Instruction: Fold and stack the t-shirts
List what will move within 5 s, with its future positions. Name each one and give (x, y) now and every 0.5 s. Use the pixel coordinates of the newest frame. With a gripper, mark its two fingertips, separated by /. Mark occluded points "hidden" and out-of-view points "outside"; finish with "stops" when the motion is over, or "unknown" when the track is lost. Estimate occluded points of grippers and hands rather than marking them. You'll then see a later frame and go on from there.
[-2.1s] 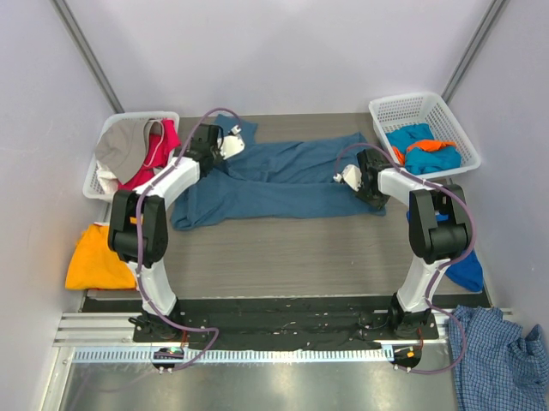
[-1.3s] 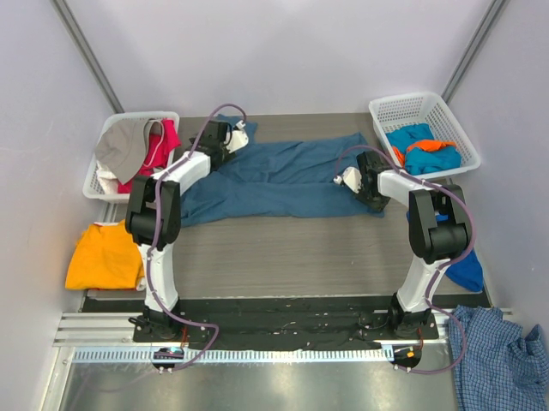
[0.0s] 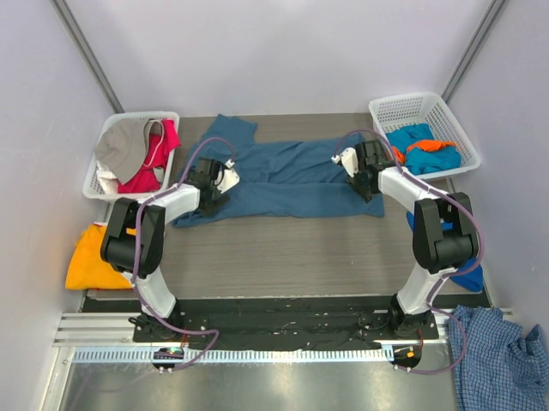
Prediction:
slate blue t-shirt: (271, 178) (271, 177) (271, 176) (271, 180) (274, 189) (278, 203) (279, 218) stops
robot's left gripper: (188, 187)/(203, 207) (184, 183)/(197, 203) (182, 183)/(194, 204) (178, 192)/(190, 212) (188, 201)/(199, 222) (192, 213)/(202, 235) (188, 229)/(198, 252) (193, 215)/(209, 240) (226, 149)/(244, 172) (235, 146)/(252, 167) (235, 146)/(251, 168)
robot's right gripper: (367, 197)/(376, 188) (362, 204)/(371, 195) (369, 205)/(377, 196) (375, 208)/(383, 199) (383, 216)/(391, 208) (391, 236)/(398, 226) (392, 250)/(399, 240) (388, 238)/(401, 223) (367, 178)/(383, 169) (366, 171)/(378, 167) (362, 175)/(372, 172)

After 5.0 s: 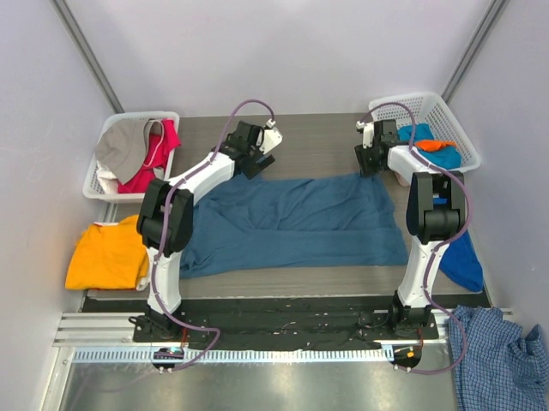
robot's left gripper: (235, 146)/(251, 167) (234, 147)/(250, 169) (232, 148)/(248, 169) (233, 150)/(248, 172) (242, 137)/(260, 155) (255, 152)/(272, 167) (259, 155)/(272, 166) (262, 159)/(264, 161) (257, 157)/(257, 157) (248, 144)/(248, 144) (241, 174)/(241, 174)
robot's right gripper: (362, 175)/(372, 172) (366, 174)/(367, 174) (368, 167)/(368, 167) (371, 158)/(371, 158) (371, 162)/(371, 162) (371, 170)/(371, 170) (371, 174)/(371, 174) (370, 175)/(370, 175) (370, 174)/(370, 174) (377, 168)/(377, 168) (386, 188)/(386, 188)

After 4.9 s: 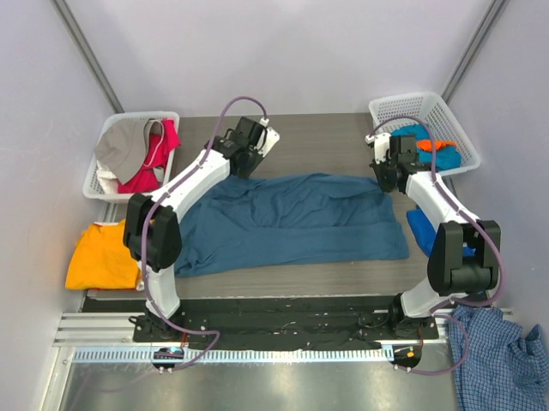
slate blue t-shirt: (283, 223) (285, 230) (286, 235) (287, 239) stops
robot's left gripper: (242, 172)/(242, 172) (228, 191)/(228, 191) (227, 211)/(227, 211) (225, 220)/(225, 221) (226, 227)/(226, 228) (227, 232)/(227, 232) (228, 232)/(230, 234) (222, 219)/(228, 227) (233, 195)/(243, 206) (243, 193)/(252, 204) (243, 193)/(251, 204)
robot's right gripper: (385, 185)/(385, 185) (389, 208)/(389, 208) (395, 218)/(395, 218) (395, 232)/(395, 232) (392, 238)/(403, 231) (389, 218)/(403, 210) (374, 218)/(387, 211) (370, 220)/(382, 213) stops

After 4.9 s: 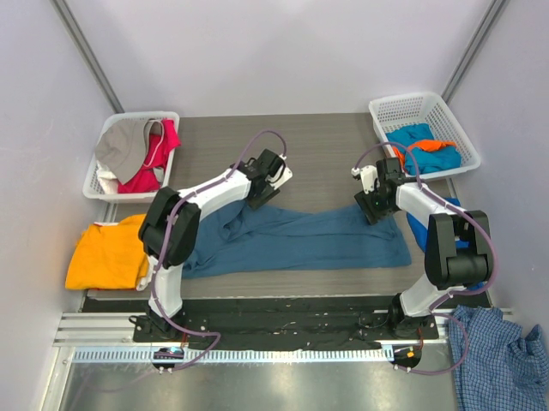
robot's left gripper: (244, 194)/(252, 204) (242, 196)/(244, 198) (238, 202)/(238, 202) (224, 193)/(224, 193) (200, 210)/(200, 210) (190, 209)/(190, 209) (185, 220)/(185, 220) (182, 235)/(182, 235) (186, 245)/(186, 245) (185, 245)/(185, 245) (188, 250)/(188, 250)

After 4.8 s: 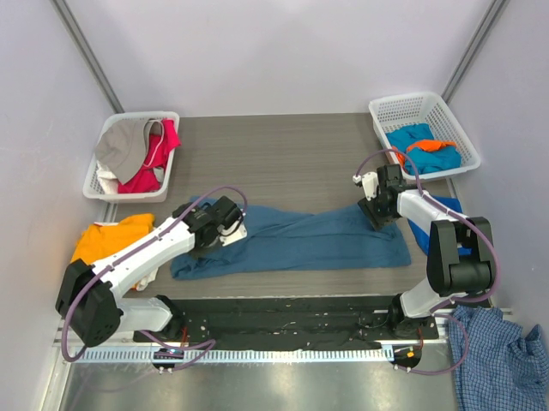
slate blue t-shirt: (287, 240) (287, 240) (287, 240) (287, 240) (287, 240) (287, 240) (286, 235) (290, 216) (291, 209) stops
robot's left gripper: (189, 249)/(189, 249) (189, 252)/(189, 253) (186, 243)/(189, 251) (200, 209)/(212, 230) (202, 207)/(218, 231) (206, 217)/(221, 242) (205, 209)/(218, 234) (218, 169)/(231, 192) (224, 149)/(237, 170) stops
robot's right gripper: (374, 227)/(386, 221) (374, 228)/(386, 221) (374, 229)/(386, 222) (372, 222)/(389, 212) (357, 218)/(377, 203) (353, 238)/(371, 222) (350, 240)/(366, 223) (341, 242)/(355, 223) (335, 247)/(349, 227) (338, 226)/(355, 206) (323, 214)/(339, 194)

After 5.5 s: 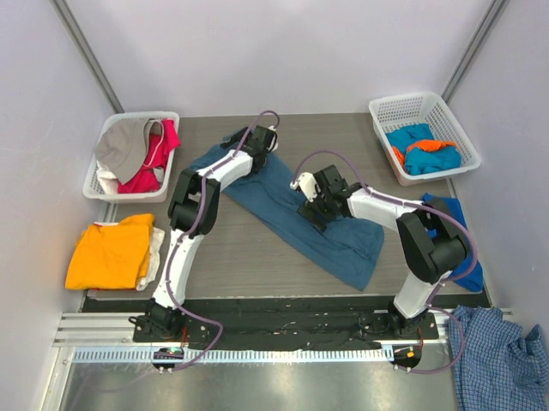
slate blue t-shirt: (291, 211) (291, 215) (289, 218) (284, 214) (280, 208) (277, 205) stops
robot's left gripper: (224, 147)/(237, 168) (227, 146)/(240, 167) (242, 139)/(254, 160) (247, 129)/(257, 149) (256, 119)/(263, 138) (265, 112)/(271, 131) (261, 113)/(270, 131) (249, 109)/(260, 128) (234, 153)/(251, 177) (236, 222)/(247, 250) (248, 261)/(252, 288)
robot's right gripper: (317, 225)/(331, 205) (314, 230)/(327, 209) (303, 250)/(314, 227) (290, 243)/(301, 221) (281, 236)/(292, 214) (277, 238)/(289, 216) (277, 235)/(288, 212) (293, 228)/(307, 202) (314, 210)/(334, 188) (331, 246)/(345, 223) (333, 263)/(342, 242)

